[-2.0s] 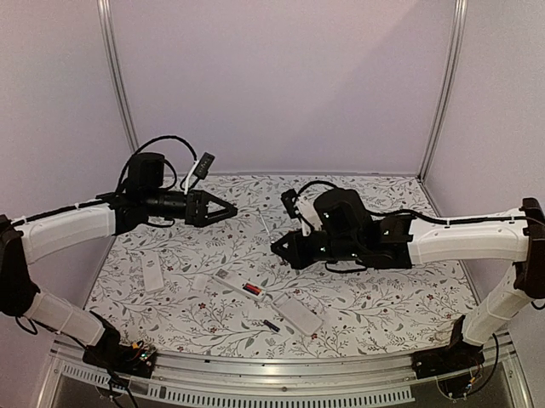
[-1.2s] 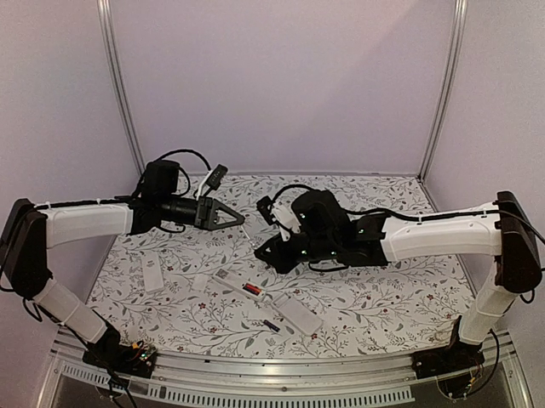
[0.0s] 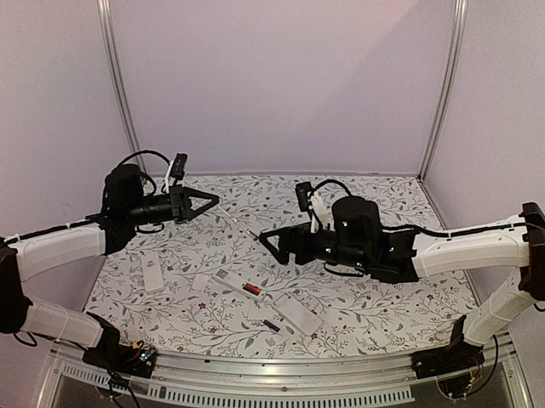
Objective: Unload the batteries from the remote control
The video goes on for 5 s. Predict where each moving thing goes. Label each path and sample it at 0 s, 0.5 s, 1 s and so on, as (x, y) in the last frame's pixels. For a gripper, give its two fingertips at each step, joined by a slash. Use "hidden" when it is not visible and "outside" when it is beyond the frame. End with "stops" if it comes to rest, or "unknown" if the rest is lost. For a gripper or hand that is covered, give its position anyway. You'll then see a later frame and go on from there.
clear-handled screwdriver: (238, 223) (233, 214) (233, 208) (235, 206) (236, 206) (238, 208) (261, 222) (285, 261) (288, 281) (287, 290) (285, 292)
robot's left gripper: (218, 200)/(218, 200) (206, 193)/(206, 193) (204, 187)/(204, 187) (204, 185)/(204, 185) (205, 187)/(205, 187) (205, 187)/(205, 187) (197, 188)/(205, 183) (199, 248)/(216, 244) (211, 263)/(225, 263) (215, 270)/(227, 271) (217, 272)/(227, 273)
robot's right gripper: (261, 237)/(287, 231) (248, 217)/(268, 215) (239, 216)/(250, 212) (238, 214)/(243, 212) (240, 212)/(243, 210) (241, 209)/(242, 209) (266, 219)/(267, 219) (290, 264)/(292, 265) (289, 282)/(292, 282) (287, 290)/(290, 290) (285, 293)/(288, 293)

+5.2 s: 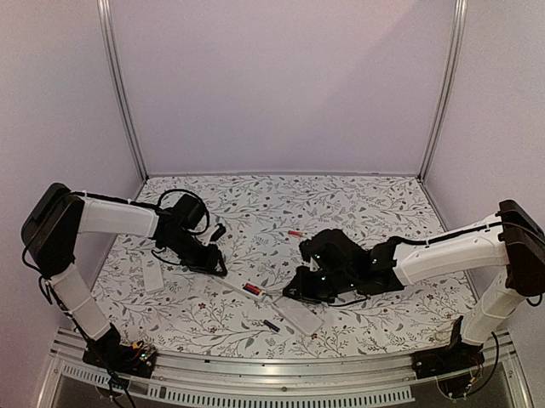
clear-handled screwdriver: (284, 292) (283, 291) (283, 291) (282, 290) (283, 290) (290, 290) (297, 291) stops
white remote with open battery compartment: (239, 285) (239, 285) (239, 285) (239, 285) (240, 285) (245, 288) (251, 291) stops
dark battery: (250, 291) (250, 291) (250, 291) (250, 291) (251, 291) (258, 293) (265, 295) stops
red battery: (253, 287) (253, 287) (253, 287) (253, 287) (254, 287) (260, 289) (266, 291) stops
robot's left gripper: (217, 273)/(226, 274) (217, 273)/(226, 274) (217, 273)/(225, 274) (218, 273)/(225, 274) (218, 273)/(225, 274) (221, 276)/(227, 277) (226, 285)/(234, 285) (224, 284)/(233, 284) (221, 288)/(229, 288) stops
robot's right gripper: (285, 293)/(288, 294) (284, 292)/(287, 293) (284, 291)/(287, 292) (283, 290)/(286, 291) (284, 291)/(286, 292) (286, 282)/(288, 283) (301, 288)/(304, 289) (303, 289)/(306, 290) (303, 292)/(306, 293) (301, 292)/(304, 293) (298, 294)/(301, 295)

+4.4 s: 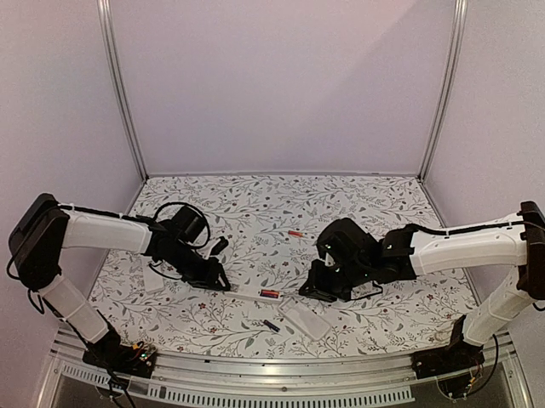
clear-handled screwdriver: (300, 292) (299, 293) (298, 294) (293, 291) (279, 282) (274, 278) (293, 278) (299, 282) (298, 283) stops
dark battery: (269, 296) (269, 295) (268, 295) (263, 298) (249, 305) (238, 314) stops
robot's right gripper: (302, 292)/(305, 293) (299, 294)/(301, 295) (298, 295)/(300, 296) (297, 295)/(299, 296) (281, 281)/(283, 283) (278, 279)/(280, 280) (294, 279)/(297, 280) (302, 282)/(305, 283) (301, 283)/(303, 283) stops

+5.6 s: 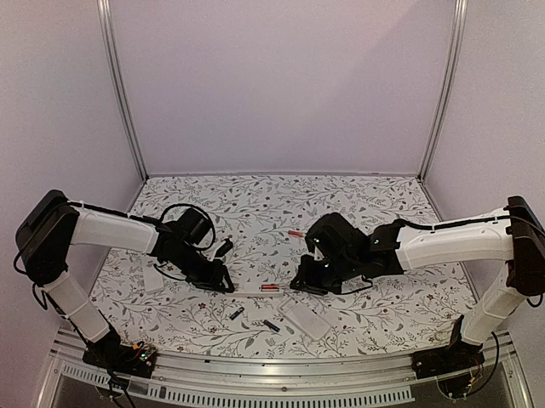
clear-handled screwdriver: (291, 286) (295, 285) (295, 285) (294, 286) (295, 285) (295, 281) (295, 282) (295, 283) (295, 285) (296, 285) (278, 281)
robot's right gripper: (293, 286)/(296, 287) (299, 284)/(302, 285) (298, 284)/(301, 285) (296, 287)/(299, 288) (298, 285)/(301, 285) (298, 280)/(301, 280) (298, 281)/(301, 282) (297, 283)/(300, 284) (296, 287)/(299, 288) (296, 287)/(298, 288) (280, 281)/(282, 283)

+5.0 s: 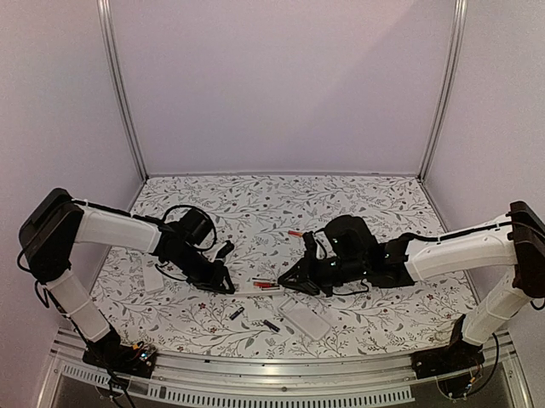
clear-handled screwdriver: (278, 280) (283, 280) (297, 285) (294, 286) (290, 284) (290, 286) (290, 289) (292, 290) (294, 292) (291, 292) (285, 287)
red battery: (262, 284) (267, 285) (267, 285) (267, 286) (266, 286) (266, 287) (266, 289) (267, 291) (267, 292) (263, 293) (254, 298)
robot's right gripper: (280, 281)/(282, 283) (286, 281)/(288, 282) (299, 285)/(302, 287) (298, 287)/(301, 288) (291, 285)/(293, 285) (290, 288)/(293, 289) (291, 292)/(294, 292) (292, 293)/(295, 294) (296, 295)/(299, 295) (292, 292)/(295, 293) (282, 292)/(285, 293)

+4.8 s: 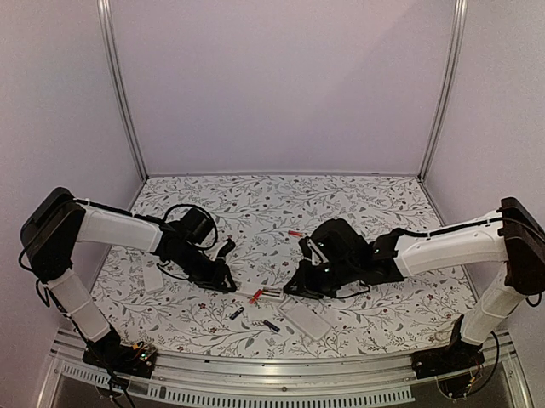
clear-handled screwdriver: (284, 290) (286, 284) (311, 269) (327, 265) (321, 275) (315, 286) stops
slim white remote: (152, 272) (152, 272) (152, 272) (152, 272) (152, 272) (152, 272) (152, 272) (152, 272) (157, 265) (165, 253) (209, 233)
robot's left gripper: (228, 290)/(235, 290) (228, 289)/(235, 290) (225, 253)/(241, 253) (188, 211)/(203, 204) (171, 224)/(187, 216) (140, 251)/(164, 234) (134, 278)/(158, 260) (144, 278)/(168, 267) (145, 276)/(161, 270) (153, 263)/(169, 258) (212, 235)/(226, 240)
robot's right gripper: (286, 291)/(288, 292) (283, 293)/(285, 294) (318, 259)/(321, 260) (325, 260)/(328, 261) (326, 273)/(332, 275) (325, 272)/(341, 278) (321, 260)/(344, 267) (323, 259)/(344, 265) (323, 258)/(343, 263) (327, 247)/(347, 254) (304, 227)/(325, 234)

